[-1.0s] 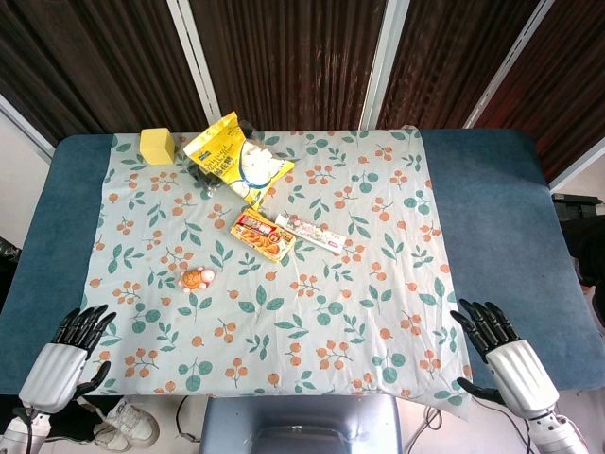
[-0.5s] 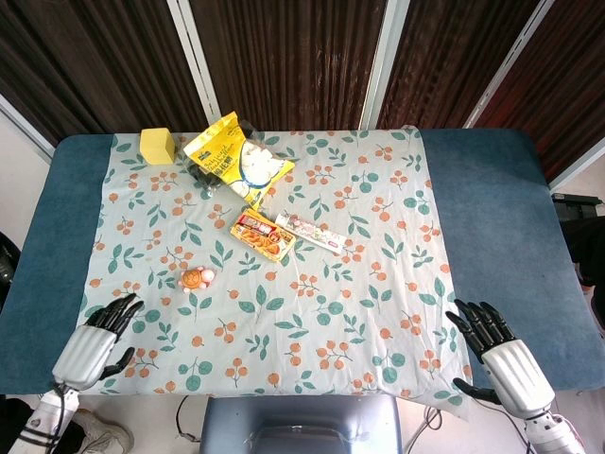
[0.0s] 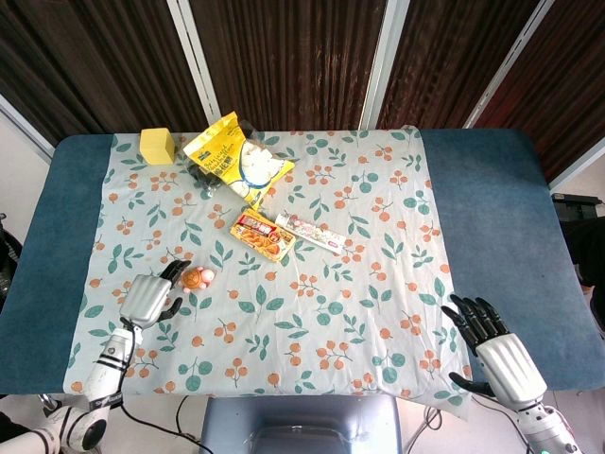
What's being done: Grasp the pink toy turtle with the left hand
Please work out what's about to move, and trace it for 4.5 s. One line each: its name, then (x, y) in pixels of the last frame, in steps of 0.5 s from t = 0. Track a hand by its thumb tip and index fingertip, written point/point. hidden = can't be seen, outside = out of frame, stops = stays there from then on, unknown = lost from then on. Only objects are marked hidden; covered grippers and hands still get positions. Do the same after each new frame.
left robot hand: (180, 299)/(190, 262) (193, 291)/(199, 266) (188, 288)/(192, 267) (193, 288)/(198, 269) (197, 292)/(208, 260) (194, 293)/(199, 273) (196, 288)/(199, 270) (198, 293)/(210, 256) (159, 327)/(161, 281) (106, 365)/(95, 312)
right robot hand: (450, 375)/(442, 307) (453, 374)/(446, 305) (454, 374)/(447, 305) (454, 374)/(447, 305) (454, 374)/(447, 305) (454, 374)/(447, 305) (454, 374)/(447, 305) (454, 375)/(447, 306) (450, 379)/(442, 312) (446, 385)/(436, 318)

